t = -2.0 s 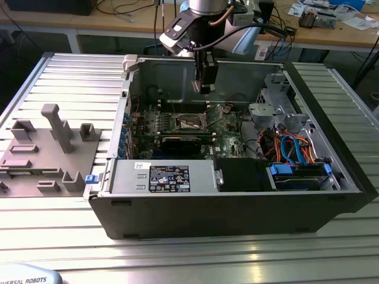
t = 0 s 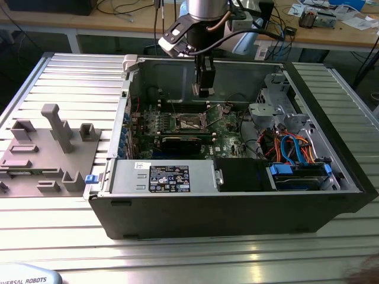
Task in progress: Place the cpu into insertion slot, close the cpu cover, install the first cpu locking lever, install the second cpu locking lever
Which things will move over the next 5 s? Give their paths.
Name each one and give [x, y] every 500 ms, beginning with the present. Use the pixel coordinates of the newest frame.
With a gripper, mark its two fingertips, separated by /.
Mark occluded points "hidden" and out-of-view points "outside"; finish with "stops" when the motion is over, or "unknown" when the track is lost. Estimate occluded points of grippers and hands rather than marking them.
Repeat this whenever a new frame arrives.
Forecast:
cpu chip: [203, 91] [203, 91] [202, 91] [202, 93] [202, 95] [202, 96] [202, 97] [201, 98] stops
gripper: [203, 97]/[201, 86] [203, 97]/[200, 86] [203, 98]/[200, 86] [202, 100]/[200, 89] [202, 101]/[200, 90] [202, 102]/[200, 91] [202, 104]/[200, 93] [202, 105]/[199, 93] stops

